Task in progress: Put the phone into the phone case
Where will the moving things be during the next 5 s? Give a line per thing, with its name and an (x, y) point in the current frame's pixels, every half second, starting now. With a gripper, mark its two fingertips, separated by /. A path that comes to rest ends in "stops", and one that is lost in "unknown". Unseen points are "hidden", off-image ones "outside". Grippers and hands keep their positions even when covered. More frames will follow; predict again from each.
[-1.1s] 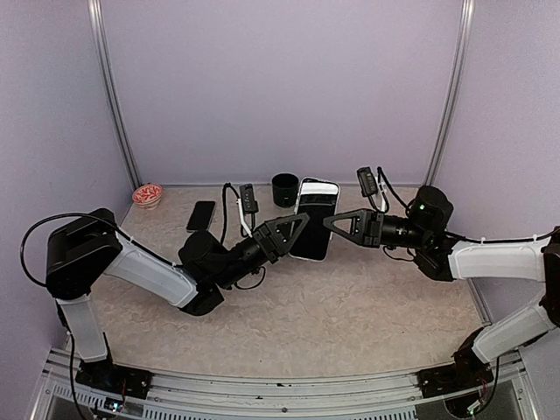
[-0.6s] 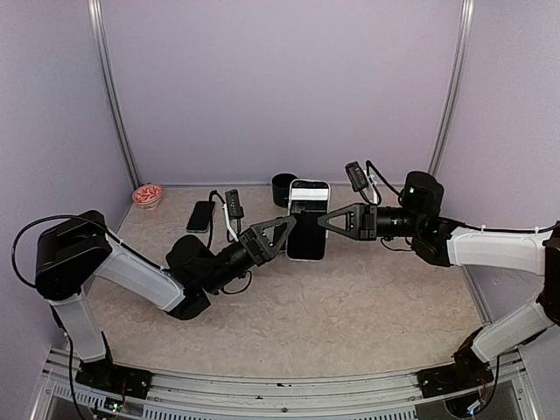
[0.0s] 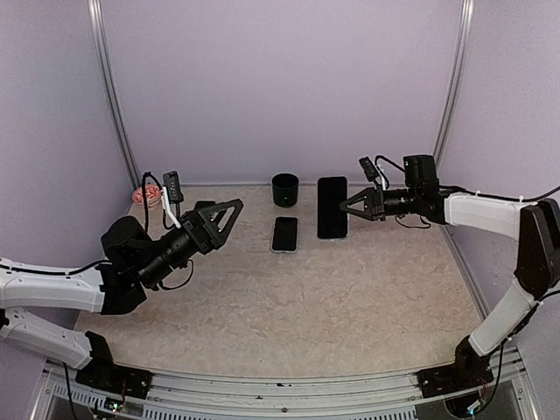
black phone in clear case: (333, 208) (347, 203) (358, 205) (368, 207) (372, 209) (373, 211) (372, 214) (375, 212) (376, 213) (377, 216) (378, 217)
robot's left gripper: (225, 205)/(240, 203) (198, 218)/(219, 216) (193, 226)/(215, 224) (191, 230)/(212, 227) (195, 233)/(216, 230) (198, 236)/(219, 232) stops
robot's right gripper: (342, 207)/(342, 207) (354, 201)/(355, 202) (368, 205)/(370, 206) (377, 207)/(378, 208) (378, 207)/(380, 209) (379, 208)/(381, 209) (380, 213)/(380, 215) (382, 204)/(384, 207) (382, 207)/(385, 211) (383, 213)/(387, 218) (382, 214)/(388, 219)

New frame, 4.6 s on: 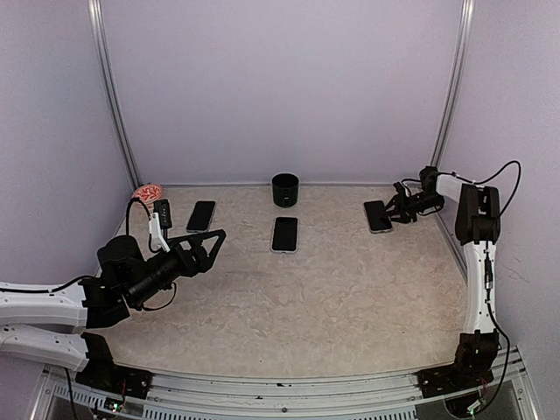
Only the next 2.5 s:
robot's left gripper: (202, 235)/(223, 232) (201, 234)/(222, 231) (184, 216)/(210, 211) (154, 211)/(185, 204) (132, 211)/(162, 201) (126, 214)/(156, 207)
robot's right gripper: (383, 214)/(388, 219) (381, 212)/(390, 219) (385, 199)/(404, 208) (388, 208)/(411, 206) (416, 207)/(445, 198) (427, 215)/(457, 207)

